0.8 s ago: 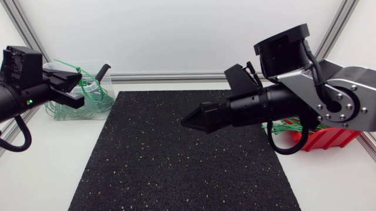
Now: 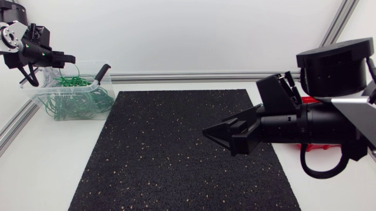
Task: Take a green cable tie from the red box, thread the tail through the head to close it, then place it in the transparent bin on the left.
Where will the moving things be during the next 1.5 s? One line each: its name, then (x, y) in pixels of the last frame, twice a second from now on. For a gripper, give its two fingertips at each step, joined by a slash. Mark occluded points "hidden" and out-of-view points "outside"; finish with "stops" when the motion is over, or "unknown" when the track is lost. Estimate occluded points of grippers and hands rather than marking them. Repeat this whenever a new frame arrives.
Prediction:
robot's left gripper: (60, 61)/(64, 62) (44, 71)/(73, 72) (43, 86)/(76, 87) (31, 110)/(68, 111)
robot's right gripper: (198, 134)/(220, 122) (232, 122)/(254, 111) (269, 120)/(296, 109) (282, 126)/(314, 118)

